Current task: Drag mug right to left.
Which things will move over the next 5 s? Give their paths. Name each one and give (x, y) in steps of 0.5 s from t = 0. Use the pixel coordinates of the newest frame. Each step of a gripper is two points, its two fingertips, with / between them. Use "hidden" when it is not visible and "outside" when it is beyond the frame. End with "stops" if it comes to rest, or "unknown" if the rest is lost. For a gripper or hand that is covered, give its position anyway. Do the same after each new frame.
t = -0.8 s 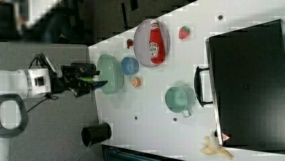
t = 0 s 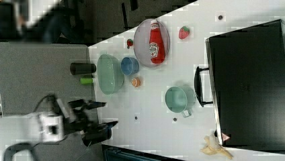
green mug: (180, 100) (180, 100) (180, 100) (179, 100) (177, 100) (172, 99) (164, 100) (157, 101) (150, 102) (142, 101) (135, 101)
black robot gripper: (106, 104)/(118, 122) (132, 102)/(138, 113) (157, 100)/(158, 105) (172, 99)/(169, 100) (171, 98)/(169, 99) (165, 98)/(164, 99) (158, 100)/(156, 101) (153, 102)/(151, 103) (145, 100)/(143, 101) (138, 101)/(137, 102) (132, 101)/(130, 102)

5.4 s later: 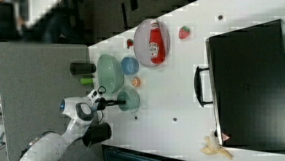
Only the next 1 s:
black robot gripper: (126, 102)/(124, 103) (103, 92)/(107, 96) (80, 83)/(90, 88)

